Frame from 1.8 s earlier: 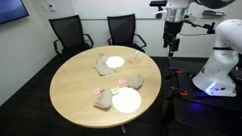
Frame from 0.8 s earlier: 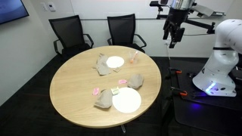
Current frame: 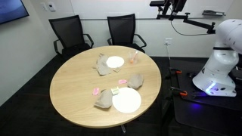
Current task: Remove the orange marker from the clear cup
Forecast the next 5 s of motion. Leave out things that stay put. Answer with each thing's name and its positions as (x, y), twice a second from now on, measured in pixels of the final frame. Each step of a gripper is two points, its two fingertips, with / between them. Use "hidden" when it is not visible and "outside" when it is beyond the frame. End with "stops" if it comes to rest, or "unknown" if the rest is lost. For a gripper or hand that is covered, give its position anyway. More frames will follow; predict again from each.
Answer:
gripper: (163, 14)/(169, 20) (157, 10)/(162, 14) (150, 16)/(154, 20) (144, 21)/(147, 26) (142, 29)/(145, 34) (141, 35)/(145, 40) (141, 36)/(145, 41) (141, 37)/(145, 42) (142, 39)/(145, 43) (138, 42)/(141, 46) (135, 46)/(137, 49)

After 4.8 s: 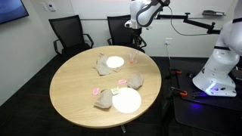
orange marker: (134, 57) (134, 57) (134, 57) (134, 57) (134, 57) (134, 57) (134, 57) (135, 53) (136, 48) (136, 43) (137, 46)
gripper: (136, 44)/(138, 47) (134, 48)/(136, 51) (133, 51)/(135, 53) (134, 51)/(136, 53) (135, 51)/(137, 53) (135, 52)/(137, 54) (136, 52)/(137, 53) (137, 50)/(138, 51) (138, 42)/(138, 43) (140, 37)/(141, 39) (141, 39)/(142, 41)

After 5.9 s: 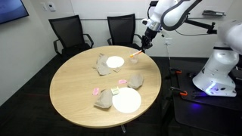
orange marker: (137, 54) (132, 57) (127, 61) (126, 65) (124, 69) stops
gripper: (141, 50)/(142, 51) (138, 55)/(138, 57) (132, 56)/(133, 58) (128, 60)/(129, 62) (128, 66)/(129, 67) (127, 67)/(130, 70) (125, 63)/(131, 69) (124, 59)/(129, 65) (127, 54)/(132, 60) (128, 48)/(133, 54) (127, 42)/(132, 49)

